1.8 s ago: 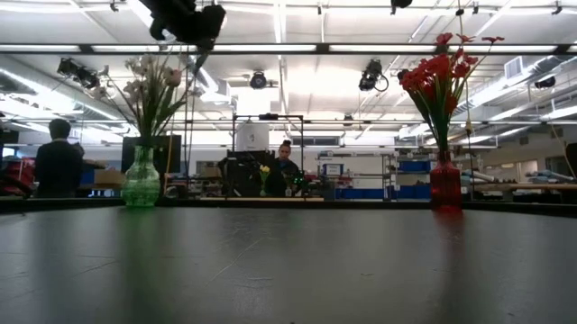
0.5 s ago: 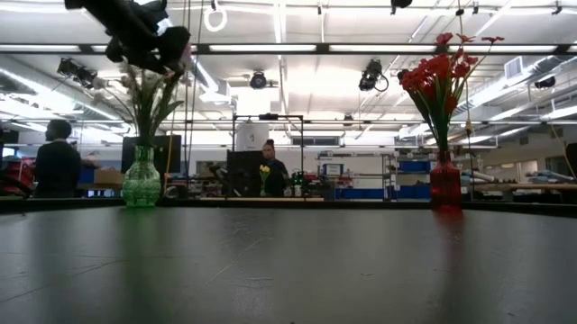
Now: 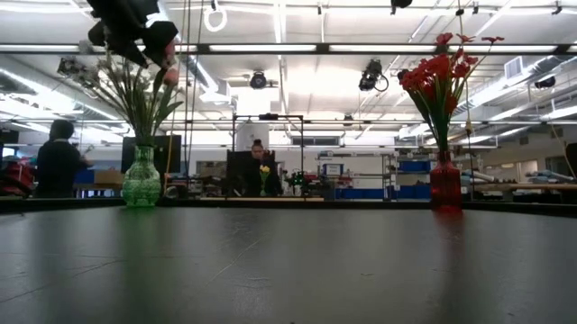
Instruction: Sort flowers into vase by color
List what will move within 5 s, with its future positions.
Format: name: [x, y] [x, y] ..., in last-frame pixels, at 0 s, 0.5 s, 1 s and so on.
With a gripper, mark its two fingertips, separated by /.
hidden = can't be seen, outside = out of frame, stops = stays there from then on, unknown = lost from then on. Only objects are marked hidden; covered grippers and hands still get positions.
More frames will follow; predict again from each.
white flower sprig: [132, 108] [132, 108] [132, 108] [129, 93] [129, 94] [133, 105] [133, 103] [132, 103] [130, 90] [136, 57] [177, 18]
left gripper: [147, 67]/[170, 69] [153, 81]/[172, 79] [162, 89]/[181, 91] [168, 63]/[189, 67] [167, 62]/[191, 66] [165, 81]/[191, 81] [176, 80]/[185, 78] [168, 78]/[188, 75] [169, 52]/[196, 45] [176, 33]/[195, 17] outside

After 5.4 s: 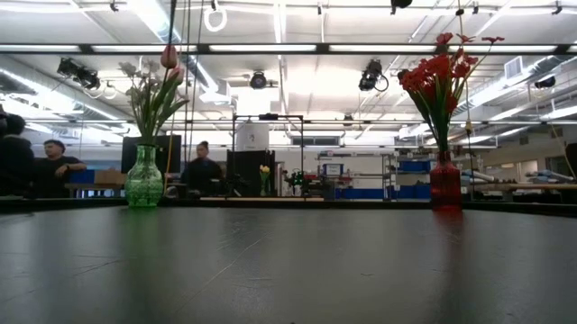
white flower sprig: [171, 27] hidden hidden [254, 24] [281, 27] [285, 31] [283, 36] [281, 40] [284, 65] [301, 34] [305, 24]
right gripper: outside outside outside outside outside outside outside [285, 5]/[283, 1] [277, 18]/[275, 14] outside outside

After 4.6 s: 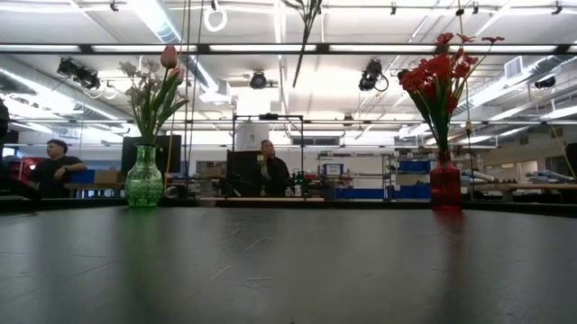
white flower sprig: [305, 25] [305, 23] [299, 24] [250, 24] [194, 25] [196, 30] [197, 36] [170, 43] [124, 52] [129, 63] [139, 67]
left gripper: outside outside outside outside outside outside [198, 10]/[206, 7] [169, 20]/[177, 16] [121, 36]/[129, 31] [130, 48]/[139, 43] [141, 62]/[150, 59]

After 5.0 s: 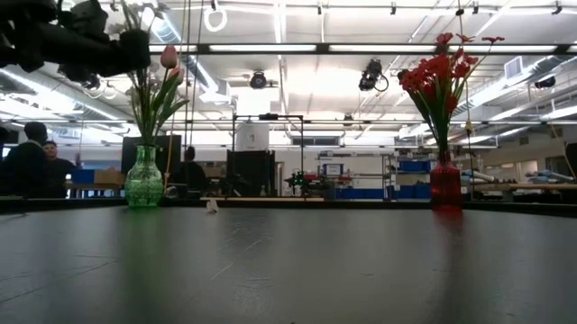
white flower sprig: [139, 67] [134, 86] [130, 106] stops
left gripper: [141, 62]/[150, 59] [125, 81]/[141, 74] [109, 100]/[131, 90] [124, 89]/[139, 62] outside outside outside [136, 50]/[141, 47] [135, 55]/[139, 52] [133, 61]/[137, 59] [144, 69]/[149, 66]
right gripper: outside outside outside outside outside outside outside [457, 22]/[455, 18] [455, 35]/[454, 31] [453, 51]/[452, 48] [454, 56]/[452, 52]

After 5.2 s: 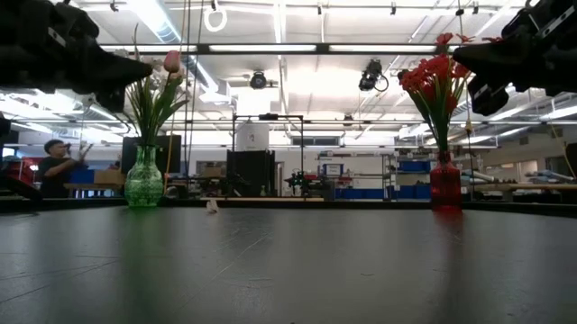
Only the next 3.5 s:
left gripper: [149, 72]/[153, 68] [149, 79]/[154, 76] [150, 86]/[154, 83] stops

